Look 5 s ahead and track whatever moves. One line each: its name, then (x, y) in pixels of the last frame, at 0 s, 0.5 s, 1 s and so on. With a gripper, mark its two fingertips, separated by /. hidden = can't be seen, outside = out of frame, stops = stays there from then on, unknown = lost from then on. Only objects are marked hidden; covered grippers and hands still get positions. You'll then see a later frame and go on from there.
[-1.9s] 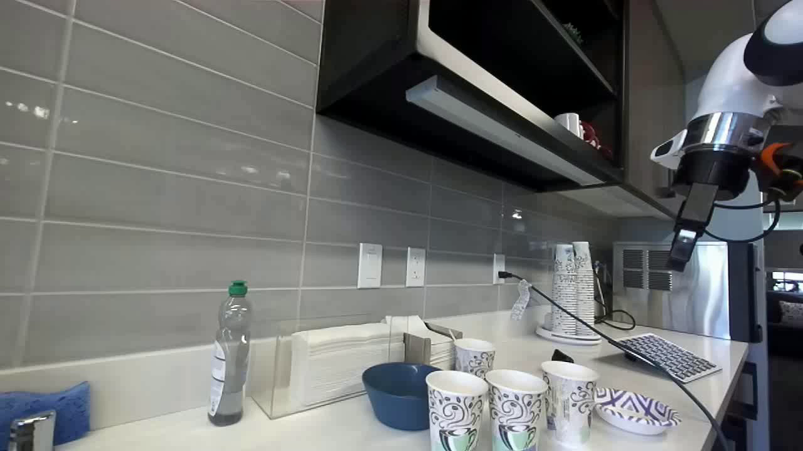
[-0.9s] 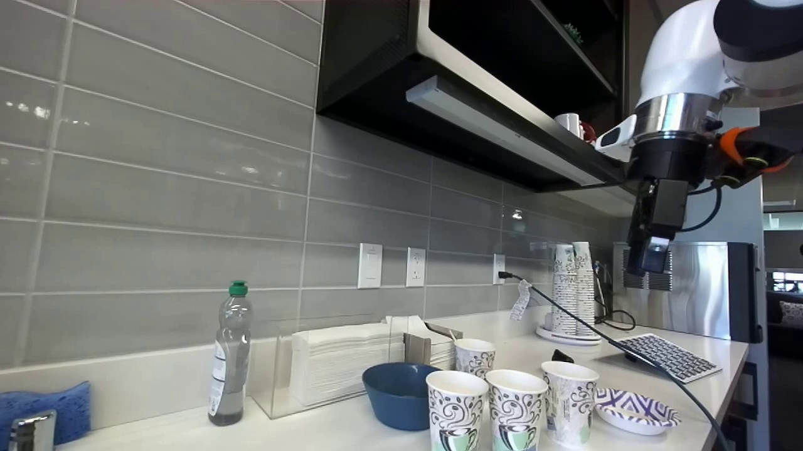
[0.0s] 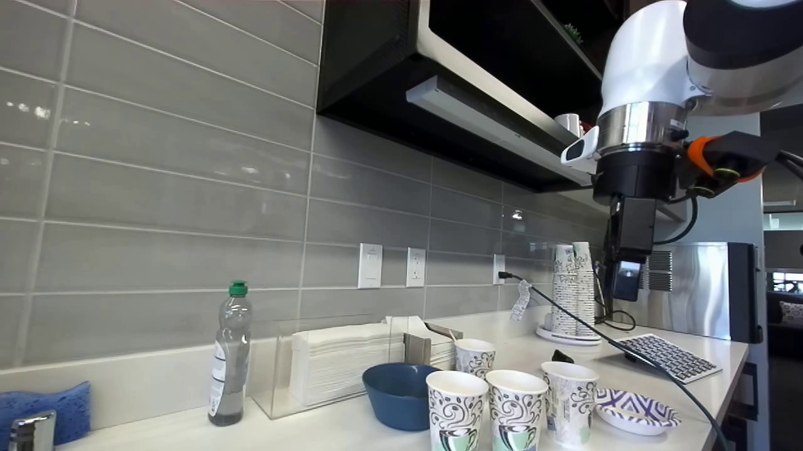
gripper: (612, 296)/(622, 299) (585, 346)/(579, 366) (580, 368)/(571, 392) (621, 398)/(626, 435) (636, 368)/(645, 398) (636, 368)/(646, 399) (631, 374)/(642, 408) (592, 442)/outside (591, 440)/outside outside outside

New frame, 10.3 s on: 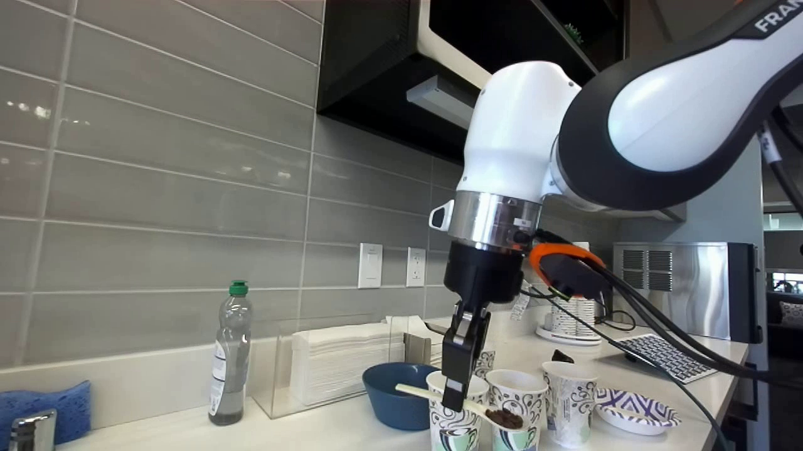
cream plastic spoon: (467, 406) (448, 374) (442, 362) (427, 338) (420, 331) (419, 333) (422, 336) (428, 337) (432, 331) (432, 326) (432, 318)
gripper: (455, 402)/(453, 407) (437, 369)/(435, 374) (433, 358)/(430, 362) (418, 333)/(414, 336) (413, 325)/(409, 328) (411, 328)/(408, 331) (415, 329)/(411, 332) (420, 331)/(416, 333) (425, 324)/(421, 326) (426, 319)/(423, 320) (426, 313)/(423, 314)

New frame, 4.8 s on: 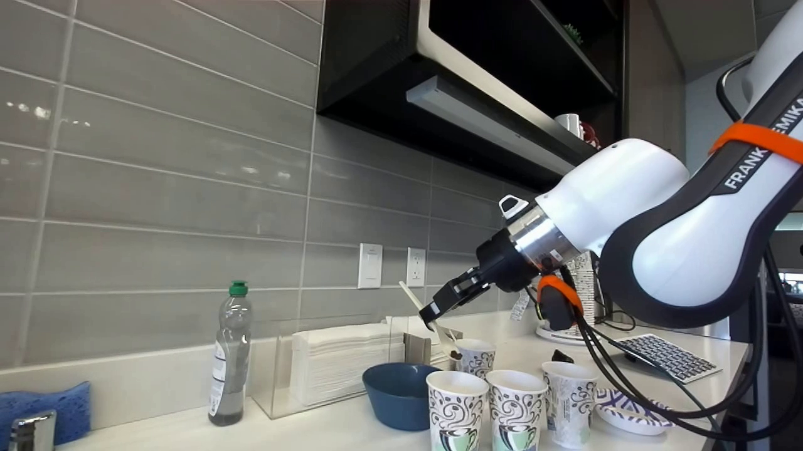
cream plastic spoon: (433, 323) (432, 312) (434, 306) (437, 304) (439, 304) (446, 315) (474, 346) (490, 374) (506, 431) hidden hidden
gripper: (427, 316)/(423, 318) (424, 304)/(421, 305) (427, 300)/(423, 300) (432, 294)/(429, 294) (436, 297)/(432, 297) (430, 297)/(426, 298) (457, 335)/(454, 339) (476, 367)/(474, 372) (492, 411)/(490, 418) outside outside

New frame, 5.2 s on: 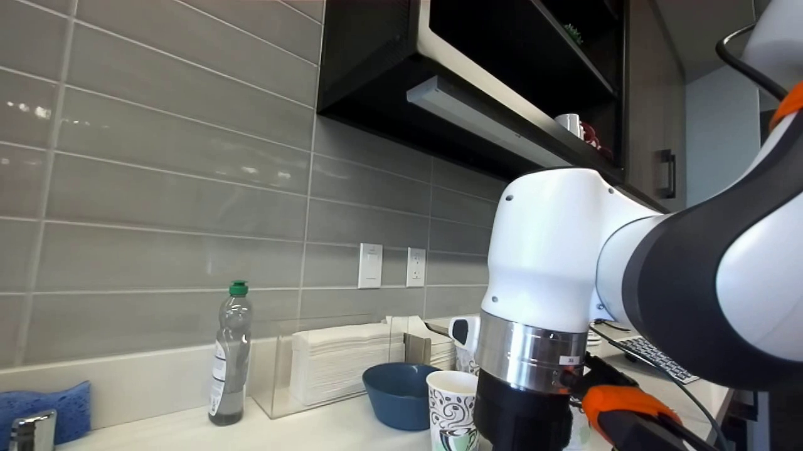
gripper: outside outside outside (512, 450)/outside outside outside outside outside outside outside outside

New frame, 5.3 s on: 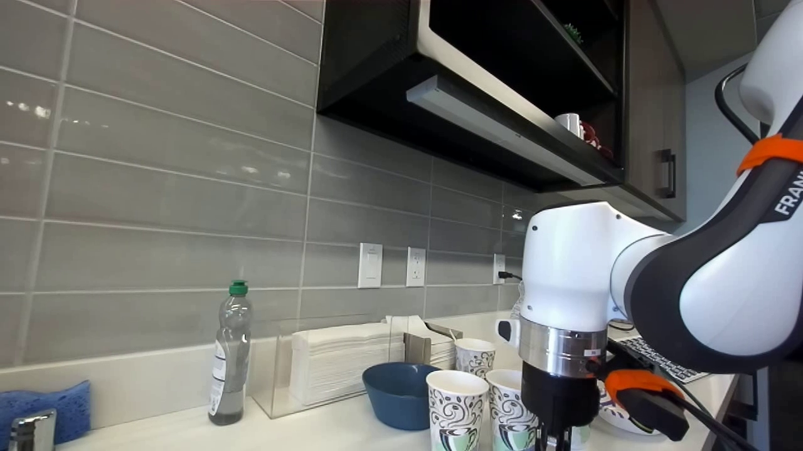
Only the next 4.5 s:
cream plastic spoon: hidden hidden (558, 422) (556, 415) (543, 365) (518, 329) (501, 329) (493, 336) (484, 341) (487, 341)
gripper: outside outside (536, 427)/(535, 433) (533, 409)/(531, 415) (520, 355)/(518, 359) (500, 321)/(497, 323) (487, 320)/(483, 323) (481, 326)/(477, 328) stops

